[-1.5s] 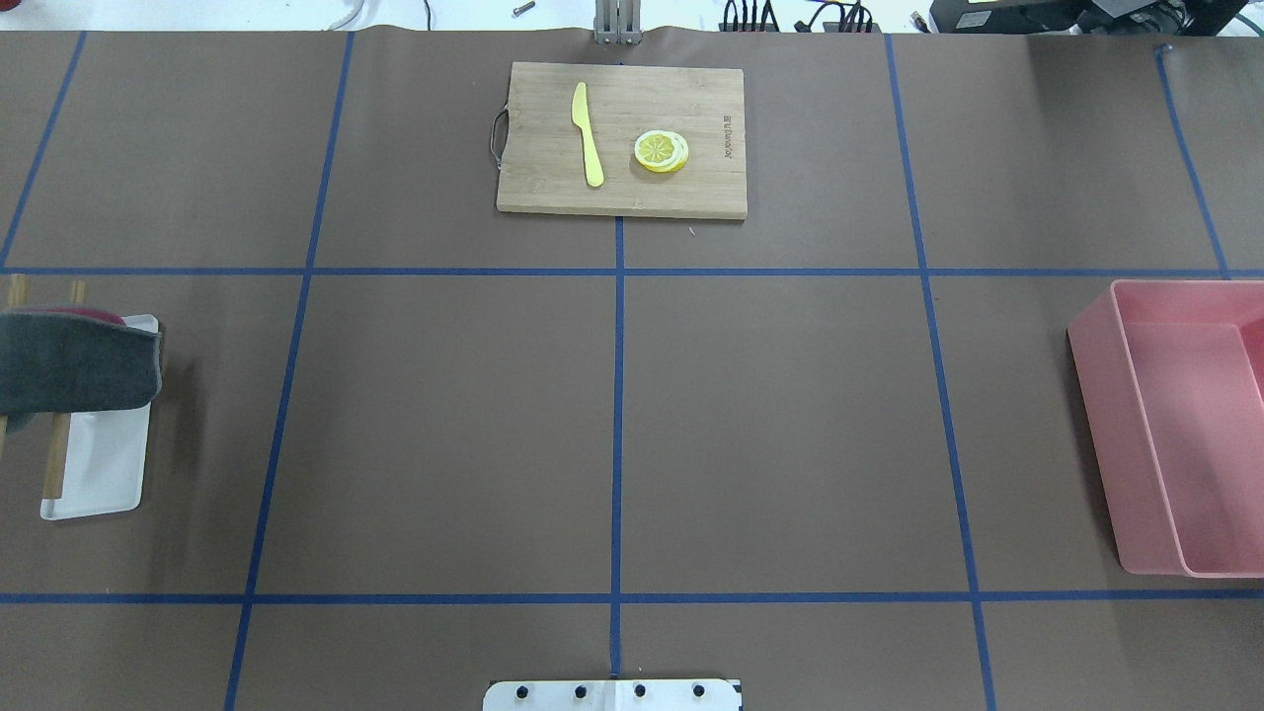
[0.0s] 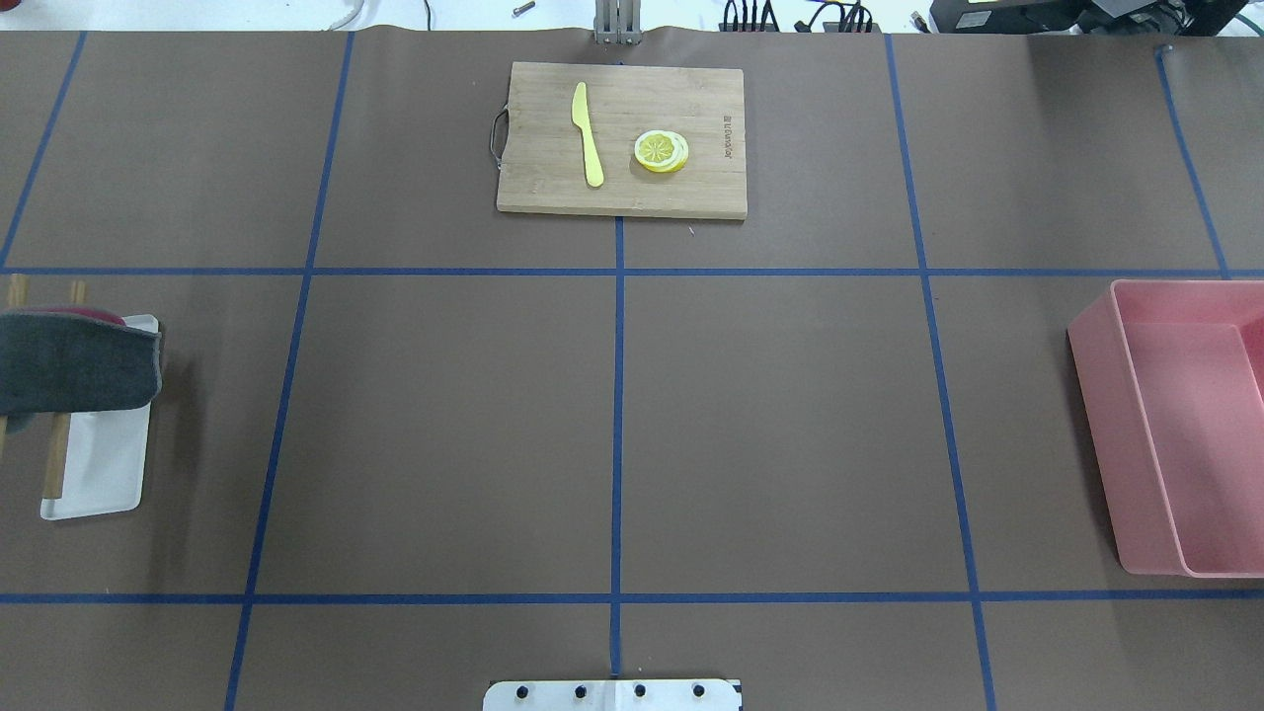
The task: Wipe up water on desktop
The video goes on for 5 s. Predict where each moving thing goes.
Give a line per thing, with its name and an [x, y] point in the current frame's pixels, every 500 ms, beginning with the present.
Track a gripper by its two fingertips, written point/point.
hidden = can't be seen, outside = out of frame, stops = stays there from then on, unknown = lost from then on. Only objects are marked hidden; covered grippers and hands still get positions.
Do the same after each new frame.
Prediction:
dark gray cloth: [73, 363] [73, 363] [73, 363] [73, 363] [73, 363] [71, 370] [69, 379] [69, 379] [66, 384] [60, 392] [133, 338]
robot's left gripper: outside outside outside outside outside/[10, 282] outside/[60, 324] outside/[35, 357] outside/[20, 369] outside/[7, 378] outside [102, 306]/[104, 305]
robot's right gripper: outside outside outside [1261, 199]/outside [1257, 207]/outside [1248, 213]/outside [1239, 218]/outside [1236, 221]/outside [1234, 222]/outside [1230, 223]/outside [1150, 219]/[1225, 207]

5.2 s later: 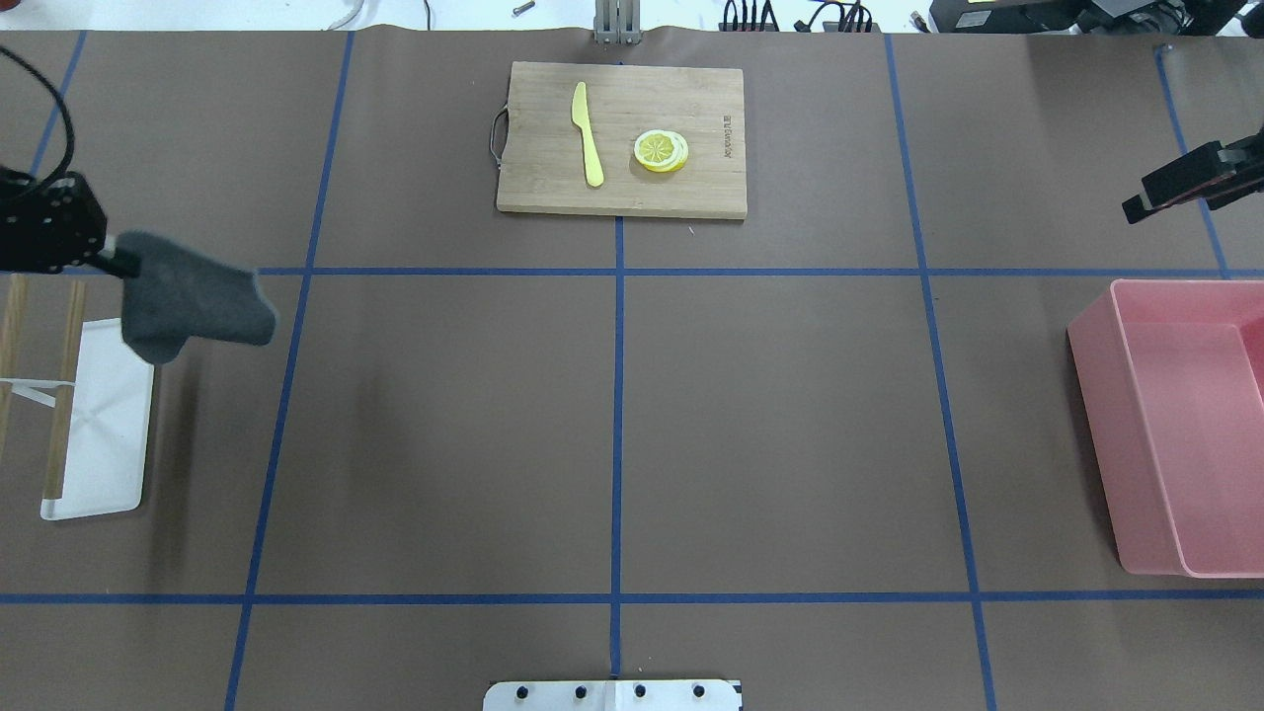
dark gray cloth: [190, 296] [325, 288] [460, 281] [595, 273] [616, 295] [641, 323] [657, 337] [652, 332] [646, 326] [707, 371] [786, 428]
robot's left gripper: [190, 234]/[191, 232] [371, 174]/[373, 173] [517, 192]/[519, 190] [581, 223]/[583, 222] [613, 258]/[615, 257] [636, 284]/[637, 282] [648, 302]/[650, 301] [648, 306]/[650, 305] [620, 285]/[636, 270] [458, 199]/[516, 125] [390, 181]/[451, 110]
robot's right gripper: [1071, 213]/[1144, 201] [873, 242]/[948, 227] [734, 292]/[811, 267] [651, 340]/[730, 307] [618, 368]/[699, 331] [614, 372]/[695, 335] [614, 371]/[690, 337] [637, 360]/[653, 354] [641, 362]/[646, 361] [668, 404]/[673, 405] [804, 431]/[809, 432]

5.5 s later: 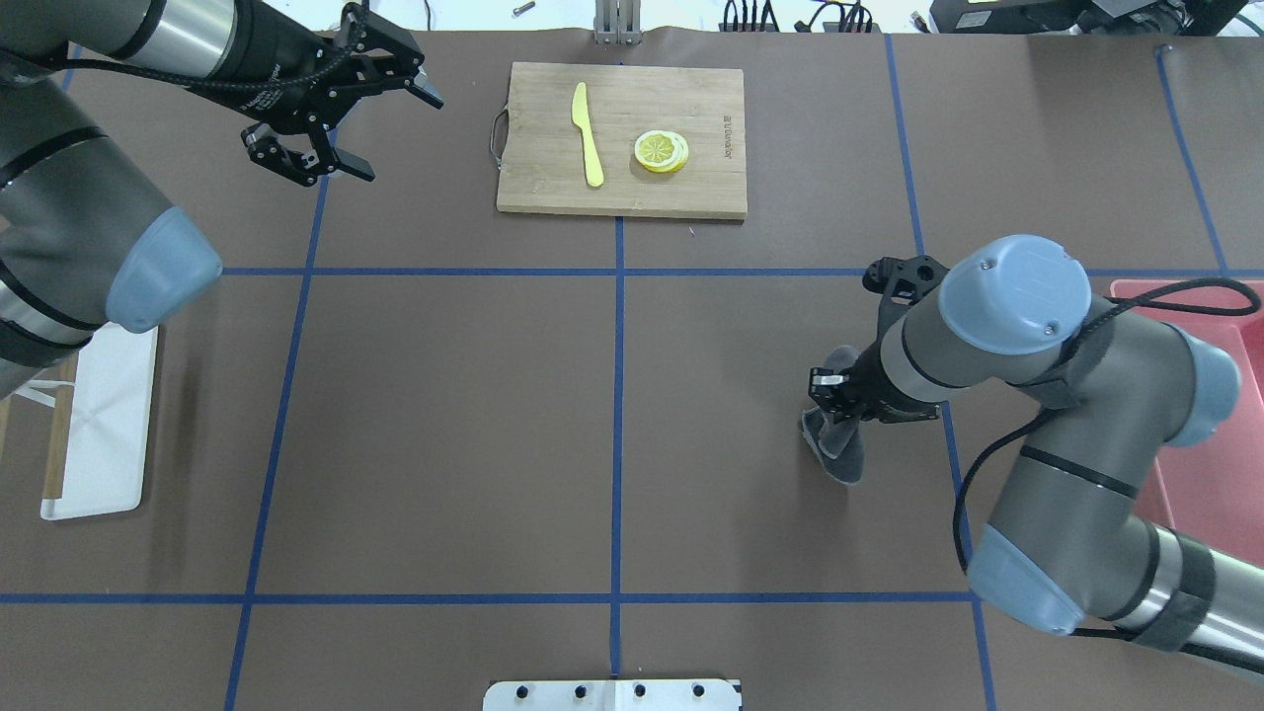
dark gray cloth: [835, 419] [813, 412] [791, 406] [743, 423] [689, 445] [707, 443] [789, 428] [904, 430] [749, 468] [609, 459] [789, 420]
robot's left gripper: [373, 170]/[435, 104] [366, 165]/[428, 99] [342, 156]/[402, 90] [225, 152]/[290, 101] [39, 150]/[114, 138] outside/[55, 167] outside/[44, 168] outside/[4, 161] outside outside outside
robot's right gripper: [819, 416]/[823, 417] [677, 405]/[681, 406] [750, 391]/[754, 392] [825, 390]/[830, 391] [712, 422]/[716, 423] [638, 428]/[642, 430] [836, 421]/[841, 422] [907, 429]/[912, 430] [732, 443]/[736, 444] [580, 430]/[584, 432] [752, 409]/[756, 410]

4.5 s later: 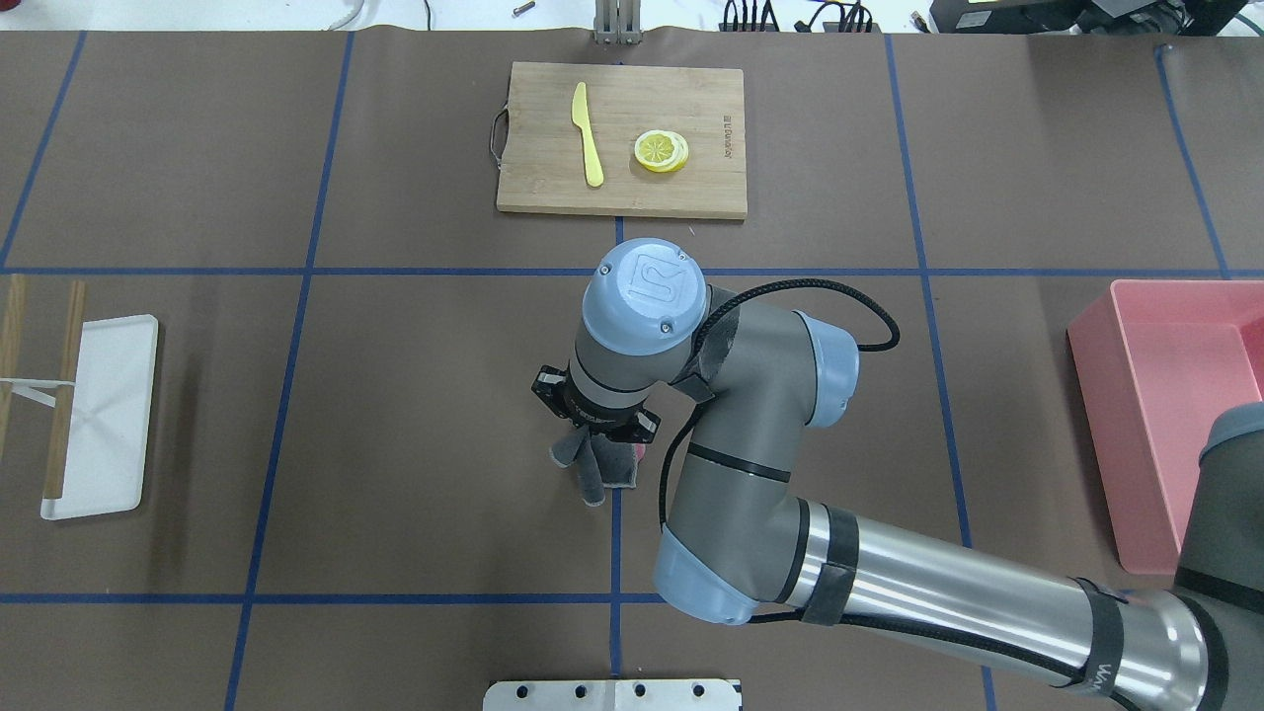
dark gray cloth: [596, 458] [808, 416] [1019, 374] [1181, 350] [1189, 386] [1197, 421] stops
robot's right gripper: [587, 430]/[591, 432] [771, 407]/[775, 409] [973, 368]/[977, 370] outside outside outside outside outside outside outside outside

